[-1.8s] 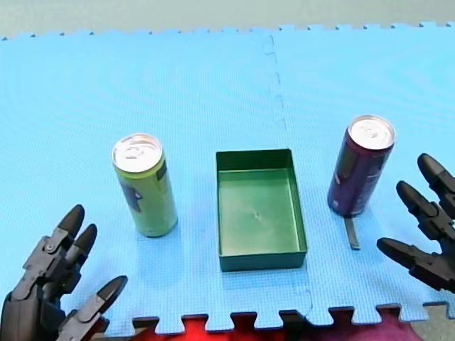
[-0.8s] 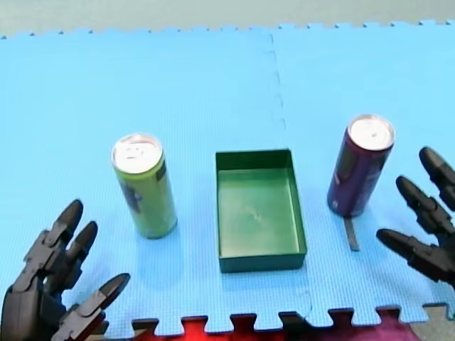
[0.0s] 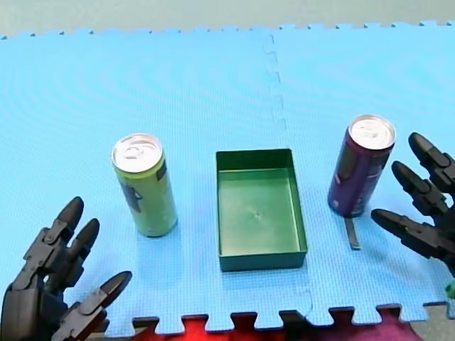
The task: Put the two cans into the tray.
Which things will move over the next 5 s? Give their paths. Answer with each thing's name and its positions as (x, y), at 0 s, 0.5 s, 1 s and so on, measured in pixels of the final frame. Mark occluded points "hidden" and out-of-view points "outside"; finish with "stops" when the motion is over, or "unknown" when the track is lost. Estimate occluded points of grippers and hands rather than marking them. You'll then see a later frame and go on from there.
purple can: (360, 166) (360, 166) (360, 166) (360, 166) (360, 166) (360, 166) (360, 166) (360, 166) (360, 166) (358, 166) (343, 161)
robot's left hand: (106, 247) (105, 247) (102, 250) (101, 253) (97, 254) (94, 254) (94, 255) stops
robot's right hand: (385, 189) (382, 185) (369, 180) (365, 176) (362, 172) (357, 173) (355, 170) (352, 169) (348, 169) (345, 168) (333, 159)

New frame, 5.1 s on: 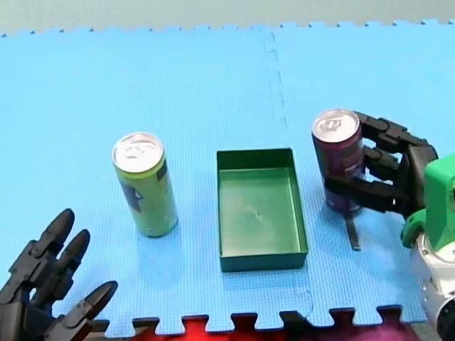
purple can: (340, 160) (340, 162) (344, 159) (338, 118) (325, 107) (290, 110) (264, 123) (259, 142) (261, 151) (266, 149) (270, 148)
robot's right hand: (331, 160) (331, 162) (333, 160) (326, 119) (313, 109) (276, 106) (248, 126) (244, 145) (247, 152) (255, 151) (259, 149)

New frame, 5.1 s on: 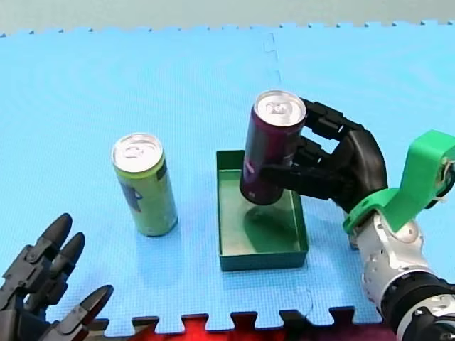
purple can: (271, 147) (274, 142) (274, 138) (270, 138) (260, 140) (256, 144) (257, 153) (258, 158) (259, 167) (260, 169) (264, 168)
robot's left hand: (86, 261) (88, 261) (91, 261) (91, 264) (88, 263) (86, 267) (76, 279) (69, 285) (65, 284) (66, 280) (73, 275)
robot's right hand: (260, 148) (263, 143) (263, 140) (260, 140) (251, 142) (243, 147) (244, 156) (244, 160) (244, 168) (246, 170) (254, 167)

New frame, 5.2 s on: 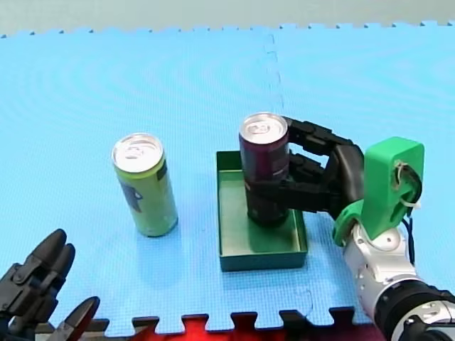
purple can: (265, 167) (269, 172) (271, 176) (270, 175) (265, 163) (262, 155) (262, 153) (262, 153) (260, 151) stops
robot's left hand: (72, 275) (67, 273) (66, 271) (66, 273) (63, 273) (63, 272) (60, 272) (57, 273) (56, 272) stops
robot's right hand: (255, 167) (256, 172) (260, 178) (259, 177) (254, 169) (256, 158) stops

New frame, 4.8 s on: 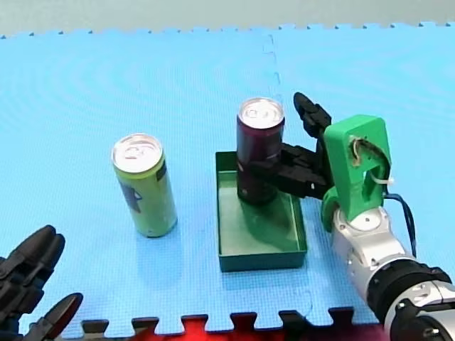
purple can: (259, 151) (264, 147) (264, 148) (265, 145) (266, 142) (265, 148) stops
robot's left hand: (54, 270) (60, 265) (65, 262) (66, 259) (66, 259) (66, 259) (66, 257) (67, 258) (68, 257) (65, 256) (62, 255)
robot's right hand: (253, 157) (264, 153) (264, 158) (264, 156) (268, 146) (267, 151) (267, 153) (269, 157) (279, 159) (302, 151) (342, 139)

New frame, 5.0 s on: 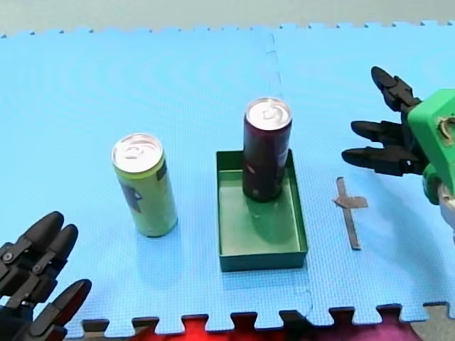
robot's left hand: (62, 255) (62, 254) (49, 217) (59, 203) (61, 193) (84, 196) (101, 198) (109, 198) (117, 197) (125, 196) (119, 211)
robot's right hand: (342, 139) (368, 159) (369, 173) (356, 178) (358, 177) (362, 171) (364, 165) stops

